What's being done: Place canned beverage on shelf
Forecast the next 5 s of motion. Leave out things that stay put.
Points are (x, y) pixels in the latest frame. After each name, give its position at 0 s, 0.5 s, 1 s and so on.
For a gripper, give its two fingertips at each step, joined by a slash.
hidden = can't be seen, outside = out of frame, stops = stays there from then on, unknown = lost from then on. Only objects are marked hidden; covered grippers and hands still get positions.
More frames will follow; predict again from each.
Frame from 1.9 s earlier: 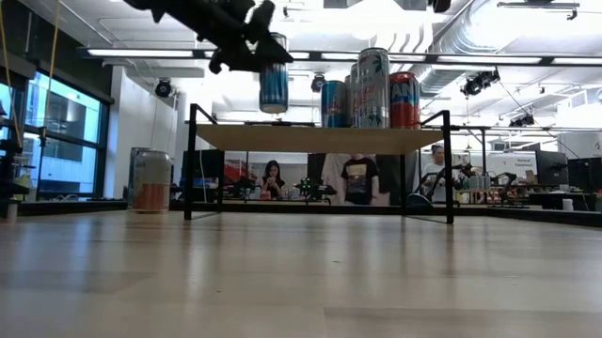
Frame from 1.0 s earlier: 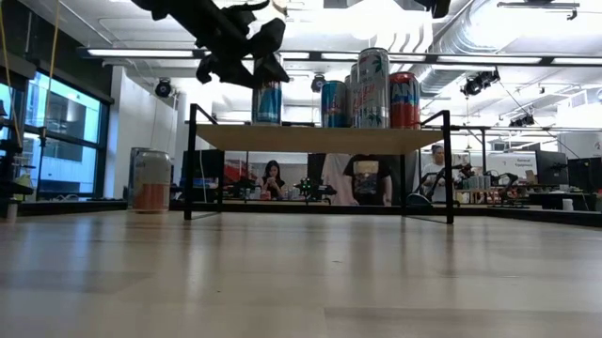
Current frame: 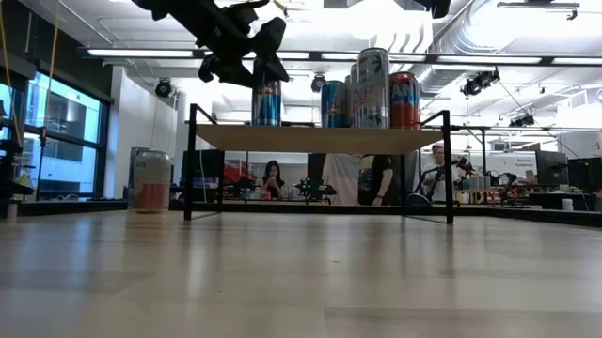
blue and silver Red Bull can: (267, 91) (267, 91) (267, 91) (267, 91) (267, 91) (267, 91) (267, 91) (268, 91) (269, 91) (279, 92) (296, 95)
robot's left gripper: (264, 88)/(284, 80) (257, 83)/(286, 68) (259, 69)/(286, 48) (243, 11)/outside outside (245, 9)/(245, 8) (241, 66)/(241, 66) (243, 95)/(243, 95) (249, 91)/(249, 91) (260, 98)/(260, 98) (282, 105)/(282, 105)

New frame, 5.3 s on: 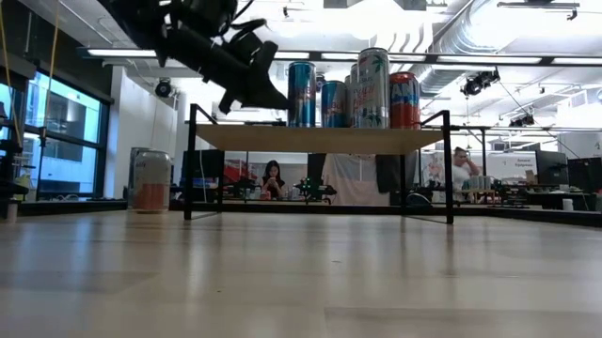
blue and silver Red Bull can: (302, 96) (310, 96) (320, 96) (336, 96) stops
robot's left gripper: (288, 107)/(288, 107) (283, 89)/(283, 89) (301, 110)/(301, 110) (317, 98)/(317, 98) (293, 74)/(293, 74) (294, 15)/(294, 15) (330, 19)/(330, 19) (325, 74)/(325, 74) (329, 83)/(329, 83) (330, 102)/(330, 102) (328, 103)/(328, 103)

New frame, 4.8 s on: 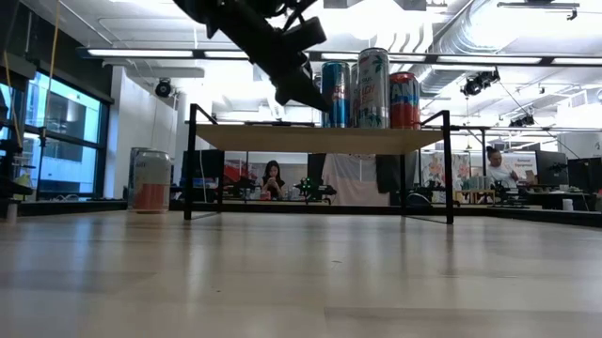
robot's left gripper: (326, 106)/(326, 106) (330, 98)/(330, 98) (318, 102)/(318, 102) (342, 96)/(342, 96) (344, 102)/(344, 102) (341, 87)/(341, 87) outside outside outside outside outside

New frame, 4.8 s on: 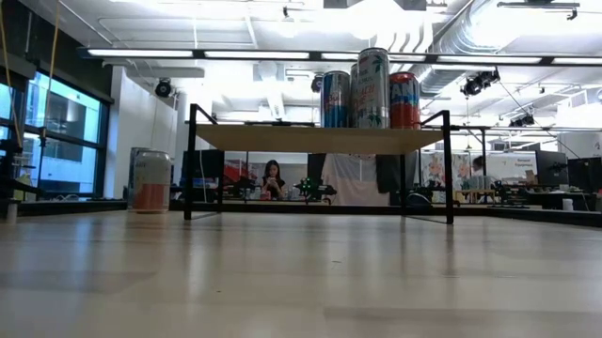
robot's left gripper: outside outside outside outside outside outside outside outside (66, 36)/(62, 14) outside outside

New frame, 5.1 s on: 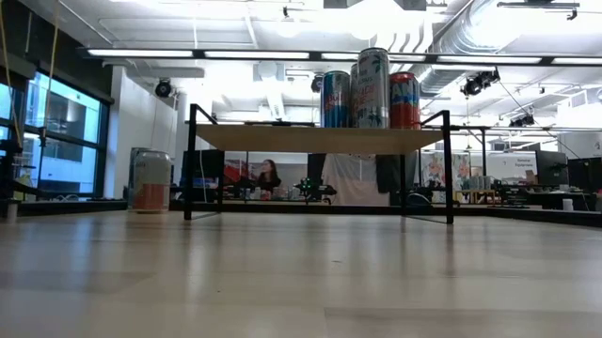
blue and silver Red Bull can: hidden hidden (243, 66) (245, 81) stops
robot's left gripper: outside outside (235, 48)/(243, 41) (239, 81)/(245, 77) (239, 81)/(245, 75) (240, 81)/(245, 75) (238, 82)/(245, 76) (244, 61)/(251, 44) outside (206, 21)/outside (215, 67)/(230, 54)
robot's right gripper: outside outside outside outside outside outside outside outside outside stops

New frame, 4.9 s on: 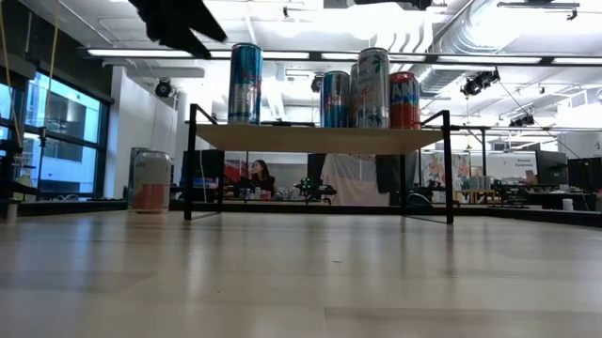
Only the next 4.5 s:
blue and silver Red Bull can: (245, 84) (245, 84) (245, 84) (250, 85) (259, 74) (271, 76) (283, 77) (294, 79) (296, 84) (299, 88)
robot's left gripper: (211, 57)/(222, 40) (213, 75)/(248, 62) (232, 84)/(272, 68) (244, 88)/(281, 74) (255, 73)/(270, 67) (279, 12)/outside (299, 65)/(301, 53) (301, 77)/(303, 67) (300, 78)/(304, 67) (305, 93)/(310, 84)

